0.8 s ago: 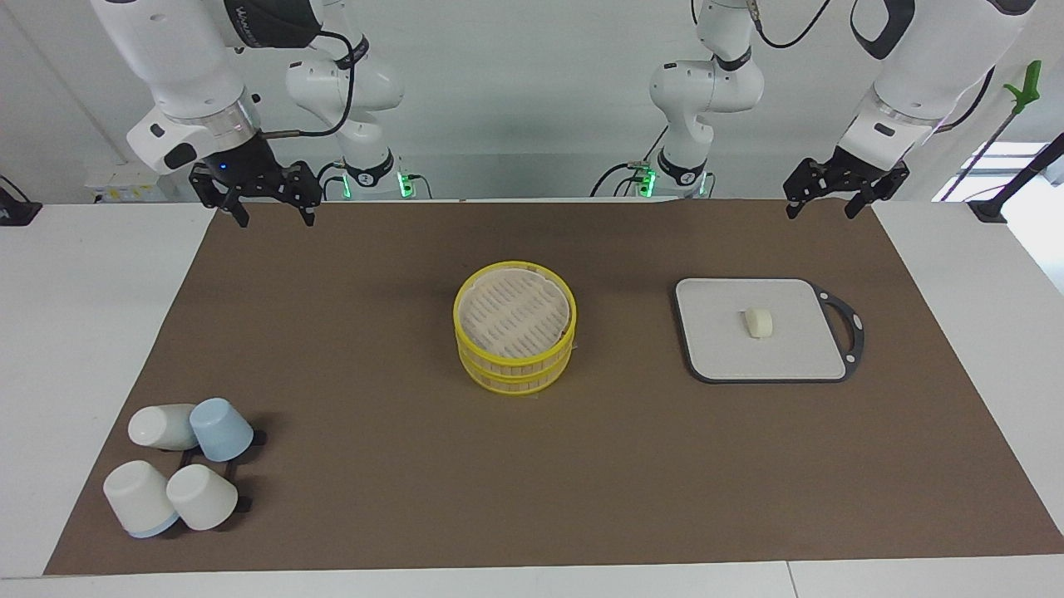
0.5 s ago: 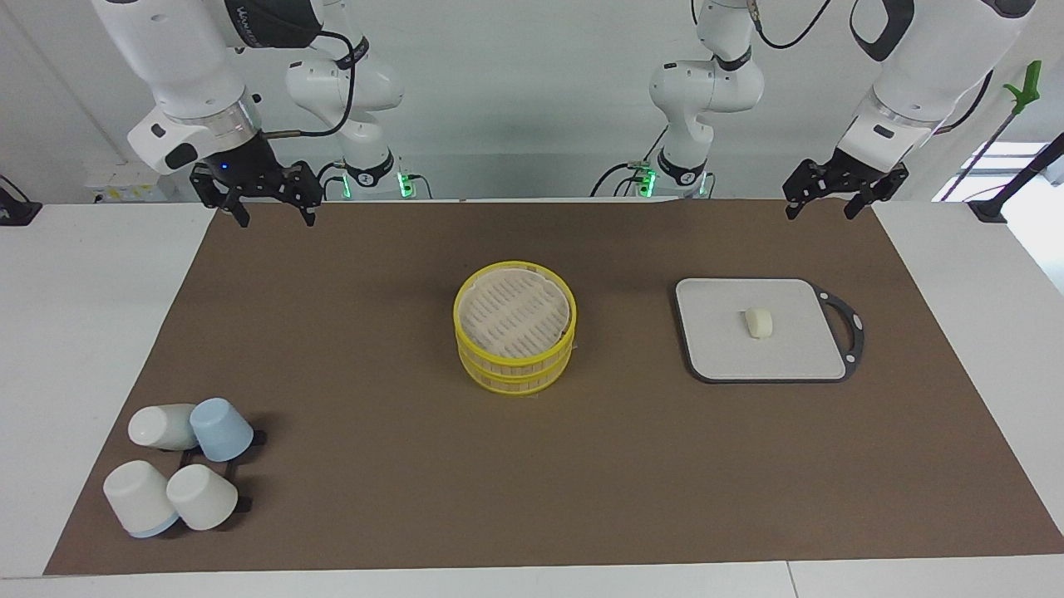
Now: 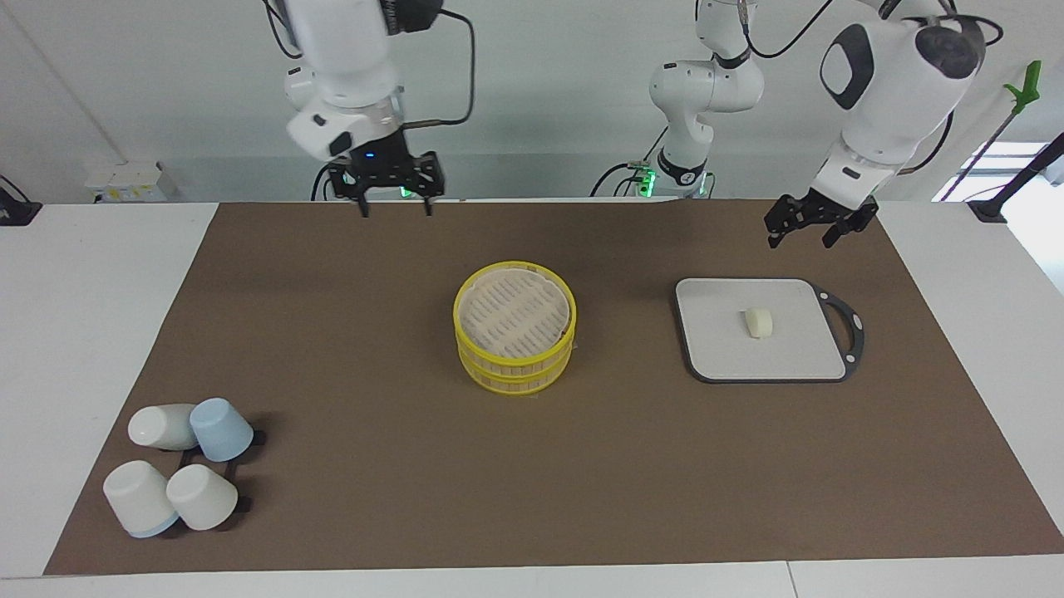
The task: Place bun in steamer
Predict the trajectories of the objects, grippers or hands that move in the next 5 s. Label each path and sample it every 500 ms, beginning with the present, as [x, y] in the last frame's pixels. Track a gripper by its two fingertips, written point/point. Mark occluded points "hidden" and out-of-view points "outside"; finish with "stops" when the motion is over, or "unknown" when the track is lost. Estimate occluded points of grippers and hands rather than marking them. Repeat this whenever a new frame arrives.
yellow-rimmed steamer lid: [515, 316] [515, 316] [515, 316] [513, 316] [434, 310] [269, 306] [221, 308] [220, 308] [249, 310] [460, 303] [497, 313]
small white bun: [758, 322] [758, 322] [758, 322] [757, 325] [755, 306] [598, 304] [531, 319] [522, 324] [522, 324] [522, 324] hidden
robot's left gripper: [777, 242]/[828, 241] [737, 301]/[781, 301] [731, 320]/[773, 321] [743, 324]/[757, 324] [748, 306]/[763, 304] [585, 305]/[600, 302] [511, 320]/[526, 318] [503, 328]/[538, 322] [617, 298]/[662, 286] [764, 250]/[813, 246] [782, 222]/[835, 221]
robot's right gripper: [363, 214]/[421, 213] [548, 274]/[597, 273] [556, 301]/[602, 300] [564, 312]/[576, 312] [513, 297]/[518, 296] [329, 279]/[334, 278] [294, 283]/[300, 281] [297, 280]/[303, 278] [318, 286]/[324, 284] [537, 285]/[542, 284] [566, 310]/[570, 309]

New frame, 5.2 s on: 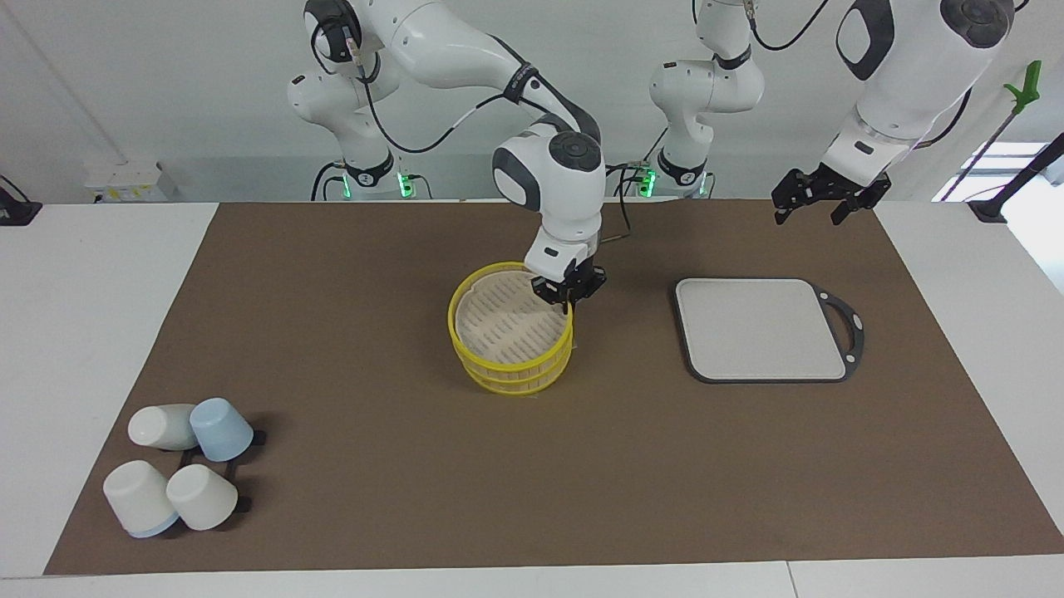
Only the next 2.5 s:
robot's right gripper: [565, 313]/[570, 312] [569, 311]/[573, 311] [557, 309]/[587, 304] [403, 278]/[459, 277] [290, 215]/[350, 212] [290, 224]/[350, 221]

